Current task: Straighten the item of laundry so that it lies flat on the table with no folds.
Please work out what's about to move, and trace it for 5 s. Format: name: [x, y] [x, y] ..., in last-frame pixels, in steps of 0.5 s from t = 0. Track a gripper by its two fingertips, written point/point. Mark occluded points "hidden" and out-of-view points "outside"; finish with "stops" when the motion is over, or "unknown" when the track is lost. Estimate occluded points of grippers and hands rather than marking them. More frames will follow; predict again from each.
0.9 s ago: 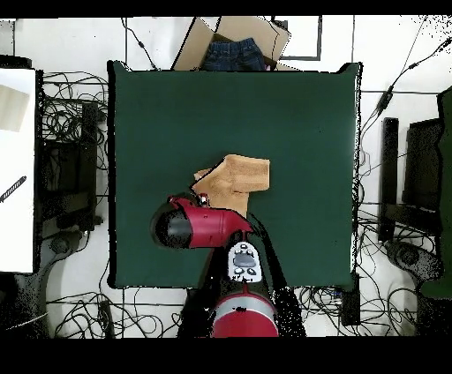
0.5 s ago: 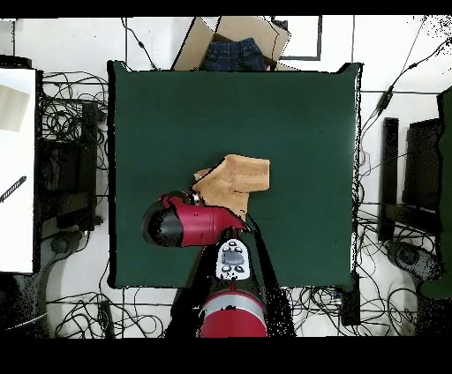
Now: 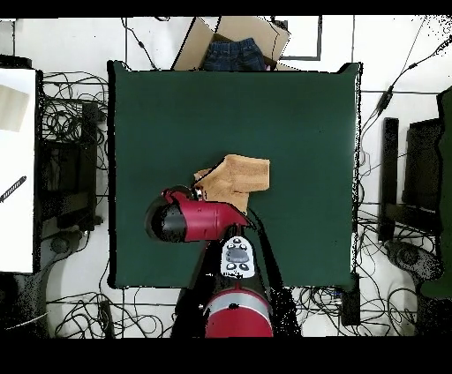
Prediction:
tan towel: [228, 191] [229, 191] [229, 192] [229, 193] [229, 193] [229, 193] [230, 192] [231, 192] [232, 193] [234, 197] [236, 199]
gripper: [185, 184]/[198, 183] [199, 180]/[213, 180] [202, 186]/[214, 186] [208, 187]/[208, 187] [207, 188]/[207, 188] [207, 187]/[207, 187] [208, 191]/[208, 191] [216, 196]/[216, 196] [220, 196]/[220, 196] [229, 207]/[229, 207] [236, 213]/[236, 213]

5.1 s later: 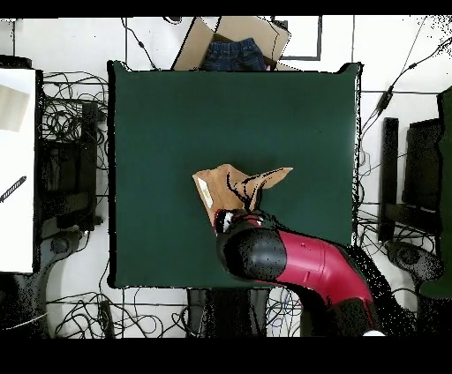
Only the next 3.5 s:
tan towel: [237, 200] [242, 205] [263, 221] [289, 215] [290, 209] [288, 208] [297, 212] [300, 213]
gripper: [237, 212]/[237, 212] [247, 222]/[247, 222] [265, 238]/[265, 238] [287, 240]/[287, 240] [291, 238]/[291, 238] [292, 238]/[292, 238] [299, 240]/[299, 240] [320, 238]/[320, 238]

